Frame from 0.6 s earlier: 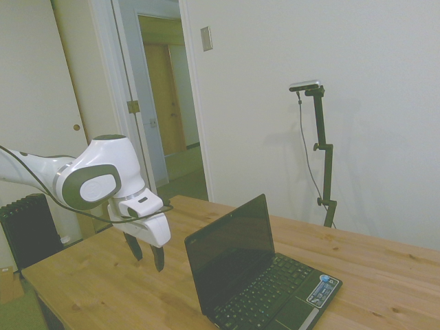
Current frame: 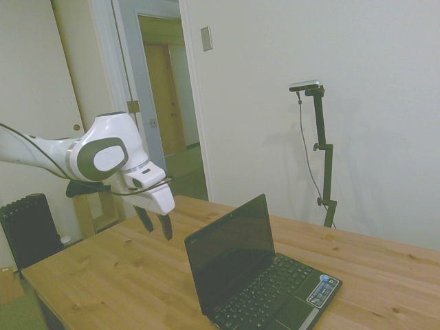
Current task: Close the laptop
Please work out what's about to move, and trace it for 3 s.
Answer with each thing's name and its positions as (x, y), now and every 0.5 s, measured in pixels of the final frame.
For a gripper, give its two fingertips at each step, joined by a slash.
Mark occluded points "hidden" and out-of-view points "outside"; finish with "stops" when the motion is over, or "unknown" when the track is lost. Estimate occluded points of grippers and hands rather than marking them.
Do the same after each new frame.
black laptop: (254, 274) (254, 274) (254, 274) (254, 274) (256, 276) (265, 285) (275, 294)
gripper: (169, 236)/(152, 229) (203, 220)/(187, 211) (204, 217)/(189, 208) (202, 216)/(194, 211) (205, 219)/(202, 218) (225, 232)/(225, 232) (259, 279)/(259, 279)

